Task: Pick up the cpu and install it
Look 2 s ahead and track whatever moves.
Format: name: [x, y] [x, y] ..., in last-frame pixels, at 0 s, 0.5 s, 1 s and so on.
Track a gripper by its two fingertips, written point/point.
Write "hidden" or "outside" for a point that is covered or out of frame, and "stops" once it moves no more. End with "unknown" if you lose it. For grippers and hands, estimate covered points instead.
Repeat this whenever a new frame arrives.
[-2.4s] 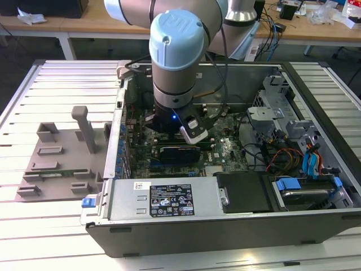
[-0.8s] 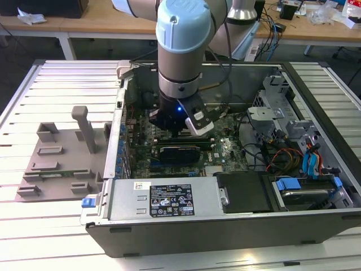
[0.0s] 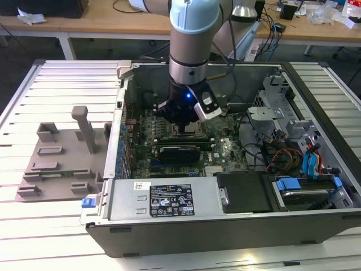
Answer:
gripper: [181, 131]/[181, 131] [185, 128]/[184, 128] [189, 128]/[188, 128] [190, 123]/[190, 123] [191, 113]/[191, 113]

